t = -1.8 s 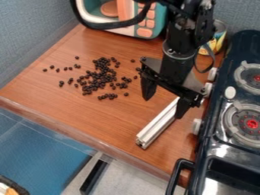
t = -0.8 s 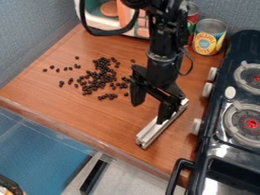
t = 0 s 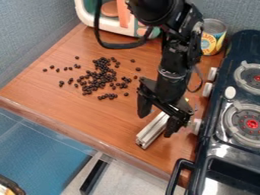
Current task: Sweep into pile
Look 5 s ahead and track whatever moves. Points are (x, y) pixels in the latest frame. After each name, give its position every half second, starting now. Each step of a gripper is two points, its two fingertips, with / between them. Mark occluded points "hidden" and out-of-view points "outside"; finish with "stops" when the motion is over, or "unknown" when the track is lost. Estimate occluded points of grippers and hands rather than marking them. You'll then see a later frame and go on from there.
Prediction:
silver aluminum bar: (162, 122) (161, 117) (167, 100) (166, 49) (113, 40) (60, 31) (43, 43) (42, 52) (41, 58) (41, 60) (42, 64)
black robot gripper: (141, 118)/(167, 137) (140, 116)/(158, 130) (150, 102)/(163, 112) (149, 54)/(163, 61) (97, 45)/(111, 51) (45, 36)/(59, 41) (30, 48)/(42, 54) (28, 57)/(39, 63) (27, 62)/(38, 69) (27, 63)/(38, 71) (28, 66)/(39, 74)

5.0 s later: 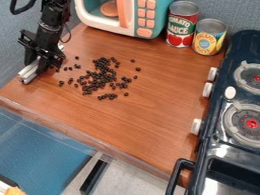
silver aluminum bar: (42, 64) (54, 71) (66, 78) (78, 86) (94, 87) (110, 87) (108, 66) (81, 26) (70, 38) (69, 46) (71, 51)
black beans: (99, 79) (101, 79) (103, 80) (104, 80) (113, 82) (122, 84) (128, 86) stops
black robot gripper: (28, 66)/(39, 74) (41, 74)/(53, 82) (54, 82)/(66, 90) (66, 91)/(80, 98) (82, 93)/(97, 99) (99, 94)/(114, 98) (97, 75)/(113, 78) (67, 34)/(83, 38) (55, 45)/(68, 51) (53, 52)/(65, 60) (56, 56)/(67, 64)

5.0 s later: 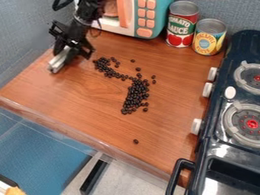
silver aluminum bar: (71, 51) (83, 56) (97, 60) (106, 64) (112, 68) (128, 75) (136, 80) (127, 71) (118, 62) (118, 60) (122, 65)
black beans: (128, 86) (129, 86) (130, 87) (131, 88) (132, 89) (137, 91) (141, 93) stops
black robot gripper: (56, 56)/(67, 64) (71, 60)/(80, 68) (84, 63)/(93, 72) (92, 66)/(102, 76) (99, 70)/(108, 80) (114, 77)/(123, 86) (121, 83)/(132, 92) (113, 73)/(123, 82) (104, 64)/(114, 73) (104, 62)/(113, 71) (108, 66)/(116, 75)

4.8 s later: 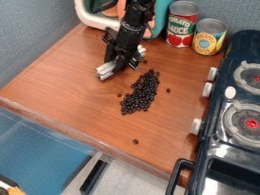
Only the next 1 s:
silver aluminum bar: (121, 63) (123, 69) (130, 77)
black robot gripper: (107, 64)/(115, 73) (109, 69)/(116, 79) (115, 77)/(121, 88)

